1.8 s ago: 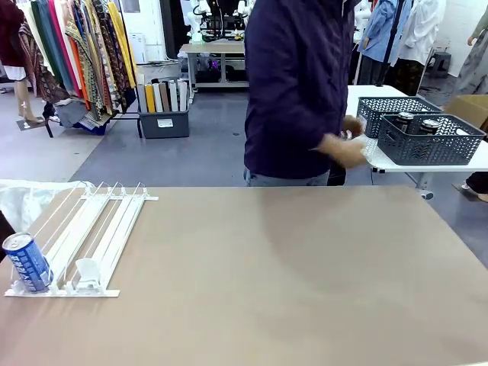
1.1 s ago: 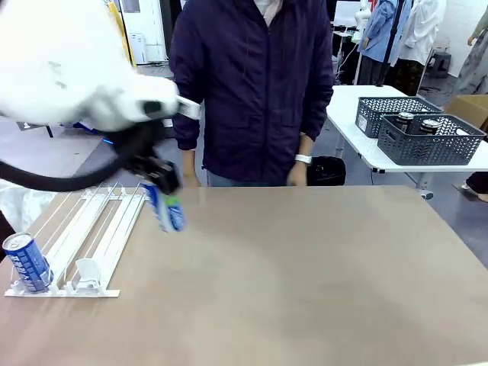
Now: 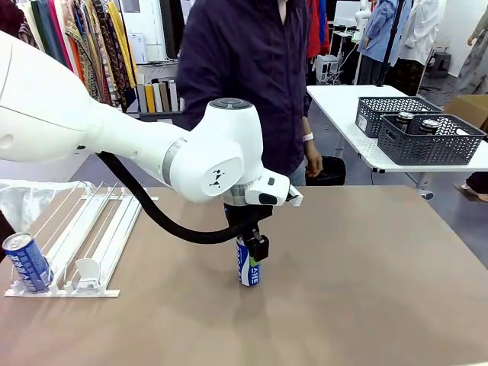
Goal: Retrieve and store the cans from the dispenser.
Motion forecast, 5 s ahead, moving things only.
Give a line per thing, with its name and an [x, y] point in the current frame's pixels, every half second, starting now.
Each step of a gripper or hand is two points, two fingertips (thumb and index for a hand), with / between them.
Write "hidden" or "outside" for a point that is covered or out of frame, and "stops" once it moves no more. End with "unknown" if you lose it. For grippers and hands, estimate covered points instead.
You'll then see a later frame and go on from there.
dark gray plastic basket: [398, 117] [398, 117] [406, 104] [439, 76] [418, 169] [404, 219] [409, 227] stops
hand on the left: outside [362, 114]/[362, 125] [386, 104]/[388, 112] [393, 86]/[411, 89] [367, 145]/[371, 158] [349, 168]/[353, 194] [330, 172]/[330, 199] [228, 184]/[225, 198] [195, 188]/[191, 198] [205, 186]/[200, 196] [243, 178]/[246, 189]
hand on the right: [310, 171]/[311, 178] [352, 101]/[356, 92] outside [395, 79]/[404, 77] [399, 134]/[408, 130] [399, 172]/[410, 171] [396, 177]/[408, 184] [325, 184]/[333, 193] [291, 188]/[297, 198] stops
robot's left gripper: [256, 264]/[245, 249] [259, 262]/[242, 239] [244, 212]/[222, 191] [81, 115]/[69, 124] outside outside outside outside outside [20, 246]/outside [21, 248]/outside

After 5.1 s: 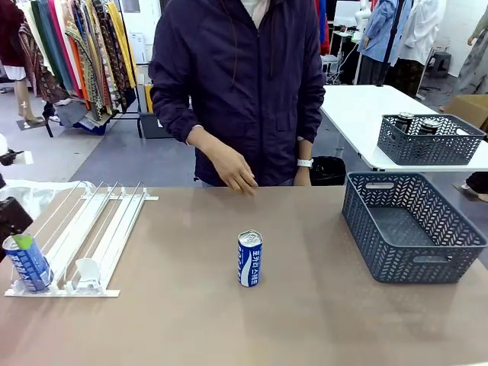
blue Pocari Sweat can: [249, 259] [249, 259] [302, 237] [354, 215] [396, 197] stops
blue Pocari Sweat can: [28, 262] [28, 262] [28, 263] [28, 263] [27, 263] [19, 250] [1, 226] [1, 222] [73, 219] [202, 229] [247, 248]
hand on the left: [252, 176]/[257, 188] [258, 234]/[264, 252] [308, 214]/[320, 229] [357, 194]/[376, 206] [400, 171]/[414, 185] [267, 161]/[270, 167] [205, 186]/[201, 197] [201, 187]/[197, 198] [197, 186]/[192, 197] [199, 185]/[195, 196] outside
hand on the right: [294, 188]/[300, 198] [313, 186]/[319, 194] outside outside outside [316, 187]/[321, 196] [294, 187]/[300, 197] [294, 187]/[299, 198] [293, 188]/[299, 198] [293, 186]/[300, 195] [296, 185]/[303, 193]
robot's left gripper: [27, 246]/outside [42, 246]/[3, 247] [39, 256]/[0, 256] [38, 257]/[4, 257] [34, 258]/[11, 258] [26, 241]/[2, 241] outside outside [77, 197]/[53, 192] [233, 243]/[217, 229] [253, 248]/[238, 235]

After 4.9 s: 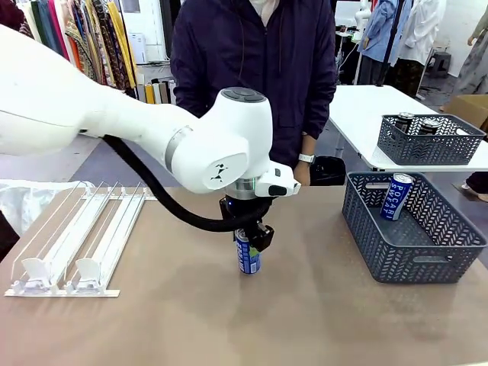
blue Pocari Sweat can: [247, 250] [245, 241] [243, 240] [243, 241] [266, 230] [294, 217] [385, 193] [377, 213] stops
hand on the left: outside [224, 188]/[218, 196] [224, 186]/[218, 195] outside outside [294, 193]/[309, 194] [380, 171]/[396, 176] [377, 184]/[390, 190] [231, 184]/[225, 193] [189, 187]/[185, 197] [219, 185]/[211, 194]
hand on the right: [294, 185]/[301, 193] [303, 186]/[309, 194] [309, 186]/[315, 195] [309, 185]/[315, 195] [312, 185]/[318, 193] [316, 184]/[322, 192] [321, 183]/[328, 190] [316, 184]/[323, 191] [293, 187]/[300, 196] [291, 187]/[297, 197] [307, 185]/[315, 191]
robot's left gripper: [253, 252]/[239, 238] [251, 241]/[235, 229] [253, 240]/[234, 226] [256, 216]/[228, 198] [133, 146]/[112, 148] outside outside outside stops

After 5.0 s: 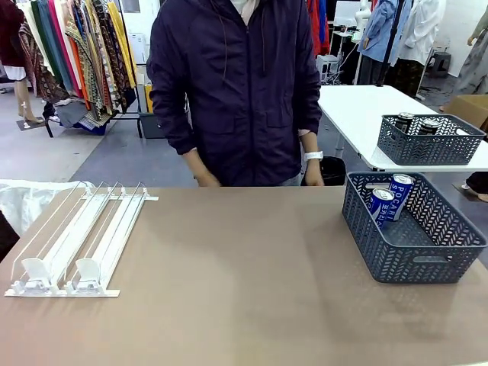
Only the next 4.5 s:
blue Pocari Sweat can: [396, 197] [396, 197] [392, 191] [429, 104] hidden hidden [371, 111] stops
blue Pocari Sweat can: [377, 212] [377, 212] [377, 204] [413, 104] hidden hidden [389, 115] stops
dark gray plastic basket: [409, 227] [409, 227] [407, 218] [441, 111] [416, 110] [400, 112] [400, 117] stops
hand on the left: [219, 185]/[211, 194] [312, 162]/[319, 178] [352, 173]/[356, 201] [408, 100]/[421, 113] [401, 103]/[408, 112] [385, 106]/[387, 114] [326, 130]/[323, 141] [220, 187]/[214, 196] [209, 186]/[204, 196] [198, 186]/[193, 196]
hand on the right: [307, 185]/[315, 191] [406, 169]/[427, 174] [400, 169]/[413, 170] [400, 89]/[413, 83] outside outside outside [322, 183]/[330, 190] [307, 183]/[314, 191] [293, 184]/[298, 191]

